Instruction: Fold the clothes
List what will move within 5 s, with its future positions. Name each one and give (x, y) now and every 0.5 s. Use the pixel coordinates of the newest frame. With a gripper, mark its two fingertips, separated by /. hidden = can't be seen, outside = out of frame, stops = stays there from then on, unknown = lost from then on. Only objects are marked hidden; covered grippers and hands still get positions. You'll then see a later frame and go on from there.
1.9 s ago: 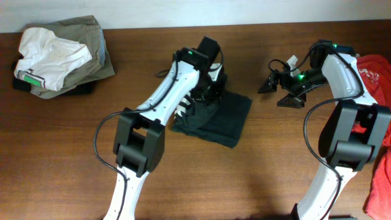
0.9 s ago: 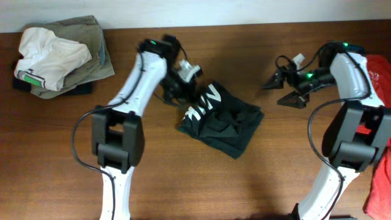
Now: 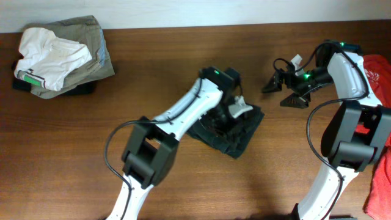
black Nike T-shirt: (221, 120) (221, 120) (221, 120) (236, 118) (250, 117) (250, 117) (259, 125) (272, 130) (272, 130) (273, 130) (241, 113)
robot's left gripper: (236, 144)/(237, 145) (151, 108)/(176, 109) (151, 108)/(177, 108) (152, 107)/(177, 107) (155, 109)/(180, 110) (155, 109)/(180, 110) (155, 109)/(180, 110) (155, 109)/(180, 110) (202, 127)/(220, 129) (243, 128)/(265, 132) (231, 112)/(232, 112)
robot's right gripper: (264, 91)/(281, 104) (239, 123)/(258, 130) (248, 129)/(249, 129) (279, 116)/(280, 116) (268, 96)/(298, 102) (248, 142)/(275, 143) (274, 142)/(280, 143) (300, 148)/(300, 148) (316, 94)/(342, 111) (329, 97)/(355, 116) (329, 97)/(355, 116)

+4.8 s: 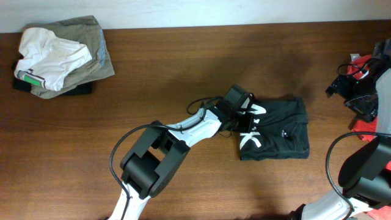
black Nike T-shirt: (274, 129) (191, 88) (108, 50) (76, 47) (59, 51) (55, 53) stops
robot's left gripper: (252, 125)/(252, 125) (155, 87)/(156, 87) (92, 40)/(93, 40) (34, 43)/(36, 42) (20, 46)/(49, 36) (44, 47)/(44, 47) (41, 33)/(41, 33) (41, 52)/(42, 52) (81, 48)/(82, 48) (47, 33)/(78, 22) (60, 79)/(91, 64)

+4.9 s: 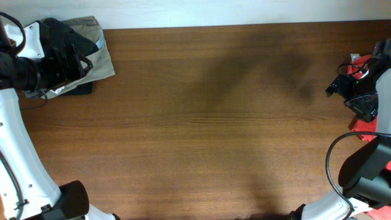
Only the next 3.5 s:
robot's left gripper: (60, 79)/(91, 64) (109, 111)/(142, 116) (105, 132)/(139, 137) (96, 142)/(128, 139) stops
robot's right gripper: (329, 96)/(355, 116) (330, 96)/(355, 116) (330, 96)/(355, 115) (330, 96)/(355, 115) (329, 96)/(355, 115) (284, 102)/(315, 107) (282, 131)/(313, 134) (283, 131)/(314, 134)

